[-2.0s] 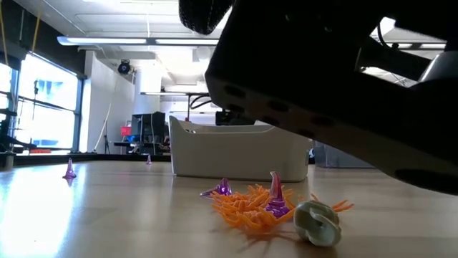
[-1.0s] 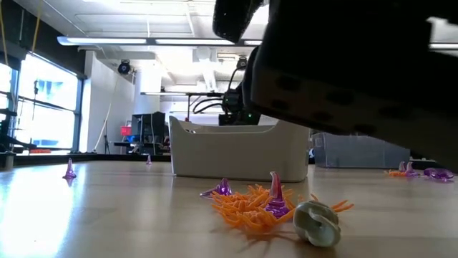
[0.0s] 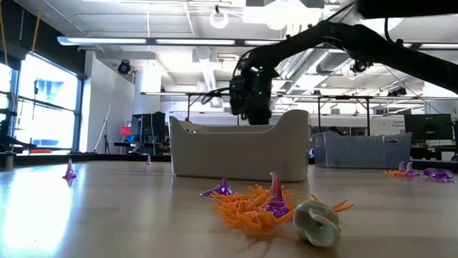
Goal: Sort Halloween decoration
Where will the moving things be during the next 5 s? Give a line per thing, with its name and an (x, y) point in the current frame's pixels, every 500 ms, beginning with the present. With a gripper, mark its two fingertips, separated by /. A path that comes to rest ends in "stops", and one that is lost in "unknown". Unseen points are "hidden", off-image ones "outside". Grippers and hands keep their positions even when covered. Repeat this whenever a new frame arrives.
robot's left gripper: outside outside outside outside outside outside (83, 55)/(88, 55) (105, 97)/(112, 97) (142, 129)/(148, 129) (145, 154)/(151, 155) (149, 155)/(156, 156)
robot's right gripper: (256, 142)/(256, 142) (266, 123)/(266, 123) (293, 102)/(293, 102) (337, 131)/(337, 131) (346, 139)/(347, 139) (331, 121)/(333, 121) (279, 68)/(282, 70) (279, 69)/(282, 71) (290, 74)/(292, 76) (296, 76)/(297, 77) (295, 75)/(296, 77)

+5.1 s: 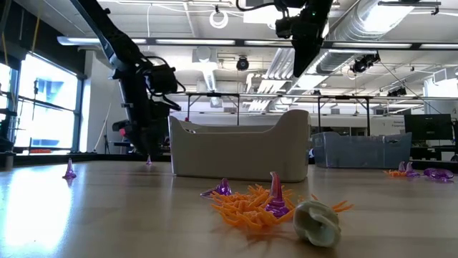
robot's left gripper: (148, 156)/(155, 156) (148, 156)/(154, 156) (148, 170)/(151, 171) (162, 143)/(162, 143) (178, 102)/(178, 102) (199, 30)/(199, 30) outside outside stops
robot's right gripper: (295, 75)/(296, 77) (293, 75)/(294, 76) (293, 75)/(294, 76) (293, 75)/(294, 76) (269, 65)/(272, 67) (232, 26)/(236, 31) outside outside outside outside/(220, 5) (221, 2)/(226, 11)

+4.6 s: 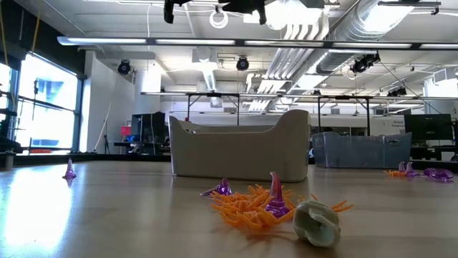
robot's right gripper: (219, 1)/(222, 7) (221, 1)/(226, 12) outside outside outside outside outside outside outside (227, 23)/(228, 26) (318, 93)/(319, 93)

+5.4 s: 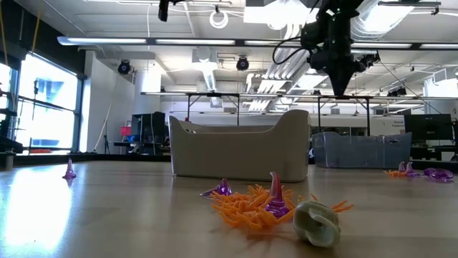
robot's right gripper: (338, 94)/(339, 95) (340, 95)/(345, 97) (386, 130)/(390, 131) (377, 120)/(382, 122) (408, 148)/(415, 150) (413, 152)/(419, 152) (422, 159)/(429, 159) (432, 172)/(440, 172) (428, 183)/(436, 183) (431, 184)/(432, 184) (433, 176)/(433, 176)

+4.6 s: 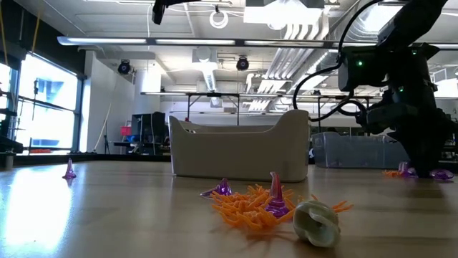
purple miniature witch hat: (414, 172) (417, 164) (403, 145) (348, 98) (319, 68) hidden hidden hidden hidden hidden hidden
robot's right gripper: (433, 184)/(433, 184) (429, 173)/(429, 173) (411, 152)/(412, 152) (341, 95)/(341, 95) (331, 81)/(331, 81) (356, 114)/(356, 114) (365, 150)/(366, 150) (350, 150)/(354, 151) (341, 120)/(350, 121) (356, 82)/(363, 85) (416, 122)/(423, 123)

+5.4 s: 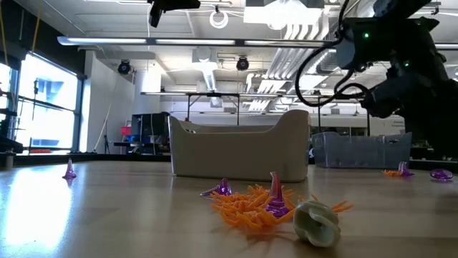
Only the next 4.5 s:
purple plastic spider: (441, 175) (436, 174) (433, 174) (432, 174) (435, 174) (446, 175) (449, 176) (444, 176) (446, 176) (414, 171)
robot's right gripper: (447, 157)/(456, 158) (446, 178)/(455, 178) (446, 177)/(455, 178) (424, 166)/(432, 166) (426, 177)/(435, 177) (442, 185)/(452, 185) (452, 185)/(457, 185) (439, 163)/(444, 163) (450, 164)/(453, 164) (455, 184)/outside

